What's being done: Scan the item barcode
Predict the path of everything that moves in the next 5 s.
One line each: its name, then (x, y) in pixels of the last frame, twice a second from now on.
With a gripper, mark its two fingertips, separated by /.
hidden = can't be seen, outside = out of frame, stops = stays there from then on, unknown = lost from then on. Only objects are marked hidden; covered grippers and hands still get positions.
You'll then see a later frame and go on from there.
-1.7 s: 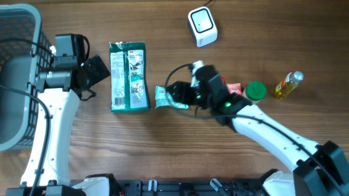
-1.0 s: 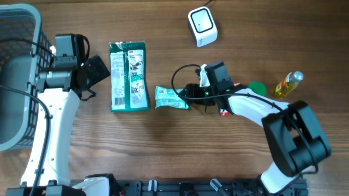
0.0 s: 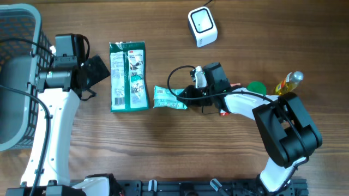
small teal wipes packet: (170, 97) (179, 93) (186, 93) (191, 94) (194, 94) (197, 94) (202, 89) (208, 54) (212, 22) (215, 14) (211, 24)
robot's right gripper: (178, 98)/(180, 98) (187, 90)/(187, 90) (193, 89)/(193, 89) (205, 90)/(205, 90) (206, 92)/(207, 91) (208, 92)/(208, 92) (213, 91)/(213, 91) (229, 42)/(230, 41) (215, 19)/(216, 19) (217, 13)/(217, 12) (210, 28)/(211, 27)

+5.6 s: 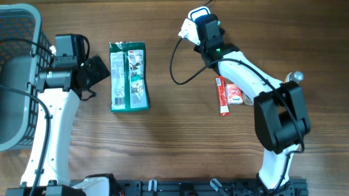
small teal wipes packet: (209, 29) (206, 75) (208, 98) (211, 105) stops
robot's right gripper: (206, 31)/(206, 30) (211, 66)/(211, 65) (212, 98)/(221, 89) (192, 86)/(209, 79) (184, 88)/(203, 81) (183, 88)/(204, 81) (182, 87)/(204, 80) (183, 87)/(204, 82) (184, 87)/(197, 85) (171, 94)/(176, 93) (180, 103)/(184, 102)

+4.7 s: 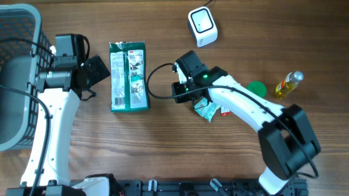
green and white 3M package: (129, 77) (129, 77) (129, 77) (129, 77) (129, 77) (129, 77) (129, 77) (133, 77) (141, 78) (151, 80) (160, 82)
robot's left gripper: (73, 84)/(100, 69) (73, 84)/(100, 69) (73, 84)/(100, 69) (73, 83)/(100, 69) (83, 68)/(97, 60) (103, 77)/(103, 77) (109, 80)/(109, 80) (115, 82)/(115, 82) (127, 84)/(128, 83) (139, 87)/(141, 87) (143, 88)/(144, 87)
robot's right gripper: (174, 96)/(179, 95) (185, 104)/(191, 103) (184, 95)/(193, 95) (162, 92)/(174, 92) (162, 93)/(174, 93) (167, 89)/(179, 89) (168, 88)/(181, 87) (170, 88)/(182, 87) (173, 90)/(186, 89) (174, 91)/(186, 91) (169, 92)/(183, 92)

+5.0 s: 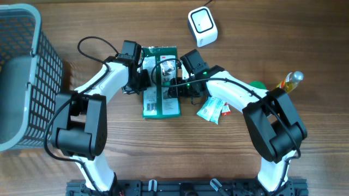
green and white 3M package: (160, 82) (160, 83) (159, 82) (159, 82) (158, 82) (157, 83) (159, 71) (163, 51) (167, 31) (165, 16) (164, 7)
robot's left gripper: (143, 88)/(144, 87) (143, 88)/(144, 87) (143, 88)/(144, 87) (143, 88)/(144, 87) (138, 85)/(138, 85) (121, 78)/(122, 77) (107, 82)/(130, 75) (98, 84)/(123, 77) stops
robot's right gripper: (169, 92)/(183, 92) (161, 93)/(172, 93) (155, 92)/(163, 93) (156, 94)/(160, 95) (156, 95)/(159, 95) (156, 95)/(159, 95) (159, 97)/(160, 97) (182, 73)/(182, 73) (200, 50)/(200, 49) (193, 30)/(193, 29) (182, 9)/(183, 9)

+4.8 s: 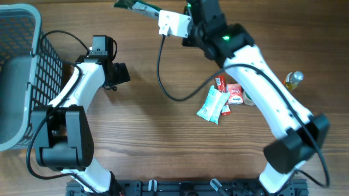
green and white 3M package: (161, 10) (168, 2) (180, 1) (176, 12) (180, 10) (183, 9) (188, 2) (190, 65) (181, 93) stops
robot's right gripper: (185, 19)/(185, 18) (183, 4)/(183, 4) (193, 5)/(193, 5) (188, 16)/(188, 16) (188, 28)/(188, 27) (188, 24)/(188, 23) (196, 17)/(196, 17) (196, 81)/(196, 81) (189, 97)/(204, 90) (188, 85)/(188, 85) (173, 95)/(173, 95)

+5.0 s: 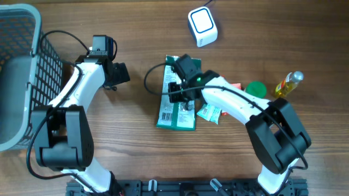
green and white 3M package: (179, 93) (181, 93) (188, 91) stops
robot's right gripper: (173, 95)/(173, 95) (188, 99)/(189, 99) (192, 89)/(194, 89) (190, 80)/(216, 78) (187, 75)/(214, 74) (187, 75)/(213, 74) (200, 48)/(230, 51) (258, 42)/(291, 50) (282, 86)/(323, 83) (272, 99)/(311, 94) (247, 101)/(278, 96)

